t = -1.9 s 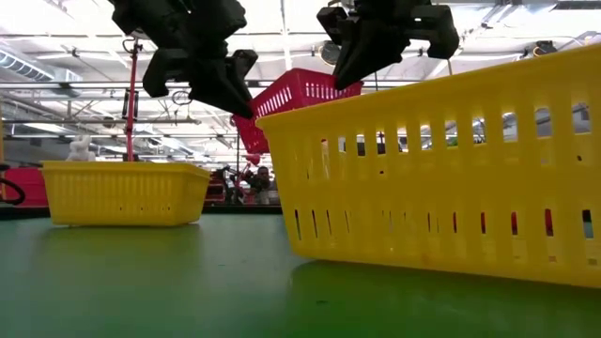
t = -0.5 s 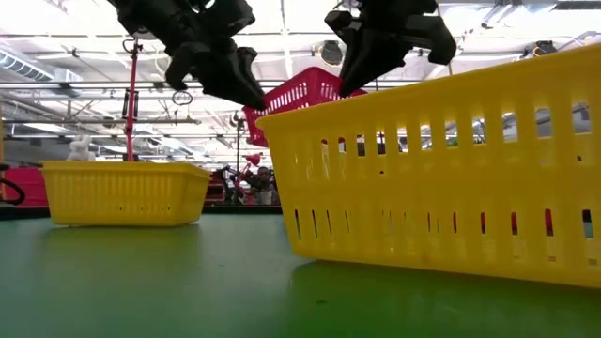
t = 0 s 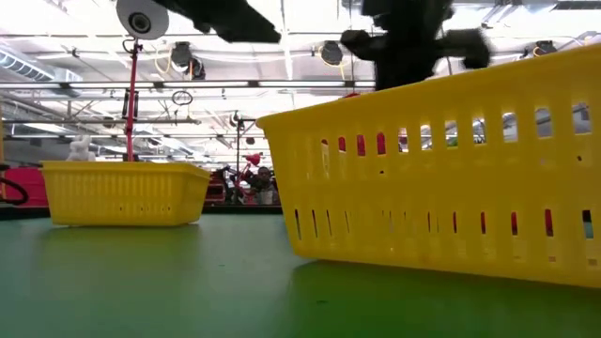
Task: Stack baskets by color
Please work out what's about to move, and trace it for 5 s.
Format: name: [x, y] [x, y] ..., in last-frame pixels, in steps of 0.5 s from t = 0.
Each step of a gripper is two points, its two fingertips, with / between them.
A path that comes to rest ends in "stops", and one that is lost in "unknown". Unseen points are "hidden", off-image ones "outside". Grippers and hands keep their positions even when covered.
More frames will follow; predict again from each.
red plastic basket: [378, 139] [418, 59] [479, 61] [494, 86] [500, 112] [503, 124] [503, 126] [502, 128] [494, 136] [492, 150] [491, 163]
robot's left gripper: [280, 40]/[275, 33] [261, 4]/outside [262, 13]/outside [268, 18]/outside stops
robot's right gripper: [375, 111]/[375, 111] [473, 39]/[473, 39] [544, 47]/[544, 47] [545, 89]/[545, 88] [555, 101]/[555, 101] [557, 122]/[557, 122] [554, 128]/[554, 127] [557, 133]/[556, 132] [550, 124]/[549, 124] [551, 132]/[550, 132] [550, 141]/[540, 137]

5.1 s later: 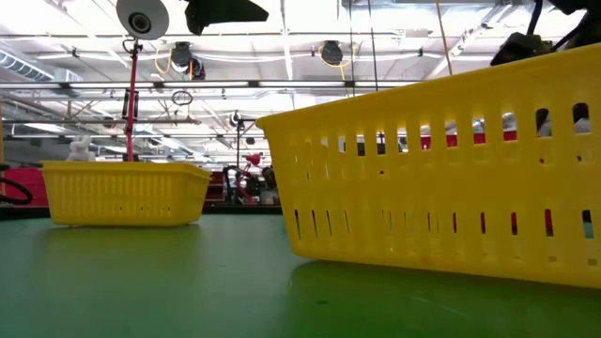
red plastic basket: [490, 166] [489, 183] [487, 191] stops
robot's left gripper: [269, 15]/outside [269, 15]/outside [269, 15]/outside [275, 3]/outside [282, 9]/outside [282, 5]/outside outside outside [295, 2]/outside outside [420, 20]/outside
robot's right gripper: [547, 138]/[534, 132] [552, 130]/[531, 123] [475, 63]/[467, 68] [575, 104]/[574, 104] [581, 177]/[581, 177] [581, 180]/[581, 180] [497, 37]/[497, 37] outside outside outside outside

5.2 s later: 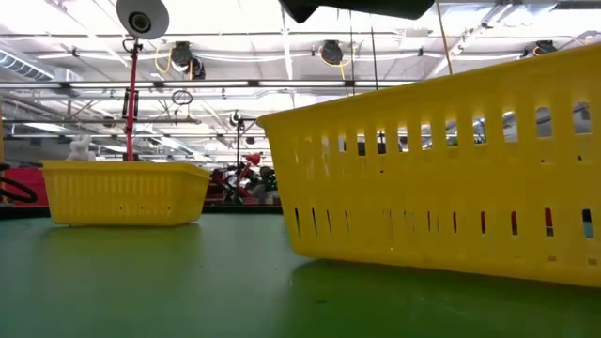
yellow plastic basket: [453, 172] [453, 172] [446, 173] [436, 159] [331, 85] [219, 13] [171, 6] [158, 1] [149, 5] [137, 41] [130, 96]
robot's left gripper: [425, 23]/outside [399, 106]/[400, 76] [381, 137]/[372, 133] [351, 170]/[350, 170] [255, 69]/[254, 69] outside outside outside outside [95, 23]/[94, 23] [95, 98]/[93, 98]

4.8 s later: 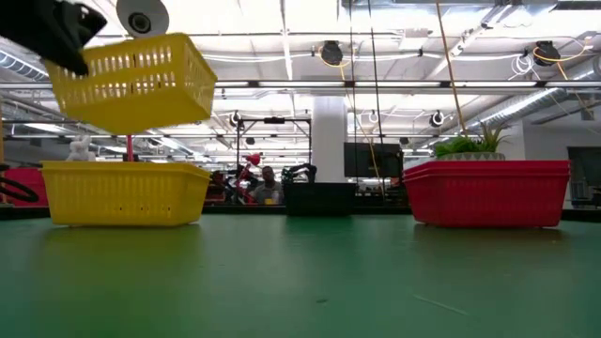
yellow plastic basket: [131, 84] [130, 115] [129, 146] [128, 168] [128, 188] stops
robot's left gripper: [92, 73]/[91, 73] [97, 119]/[95, 119] [94, 146]/[93, 146] [109, 140]/[97, 141] [152, 40]/[142, 32] outside outside [177, 18]/[177, 18] [166, 54]/[165, 54] [151, 65]/[150, 65] [146, 69]/[146, 69]
robot's right gripper: outside outside outside outside outside outside outside [428, 10]/[428, 10] [444, 42]/[444, 42] [460, 68]/[460, 68] [469, 79]/[469, 79]

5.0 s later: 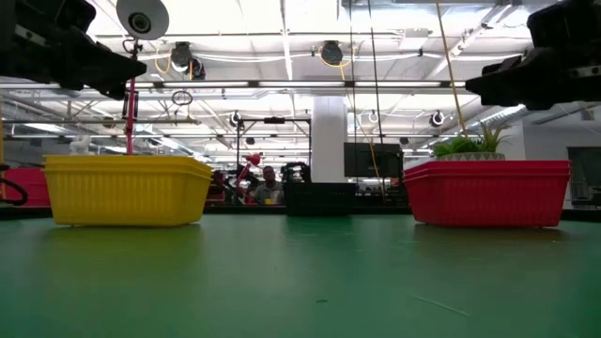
robot's left gripper: [146, 69]/[146, 69] [146, 69]/[145, 69] [146, 70]/[145, 69] [146, 71]/[146, 71] [146, 71]/[146, 71] [144, 84]/[143, 84] [145, 84]/[145, 84] [138, 77]/[138, 77] [136, 76]/[136, 75] [134, 76]/[134, 76] [132, 72]/[131, 72]
robot's right gripper: [469, 79]/[469, 79] [473, 63]/[473, 63] [479, 70]/[479, 70] [472, 88]/[472, 88] [471, 93]/[471, 93] [469, 75]/[469, 75] [469, 73]/[469, 73] [470, 81]/[470, 81] [469, 79]/[469, 79] [469, 68]/[469, 68] [469, 67]/[469, 67]

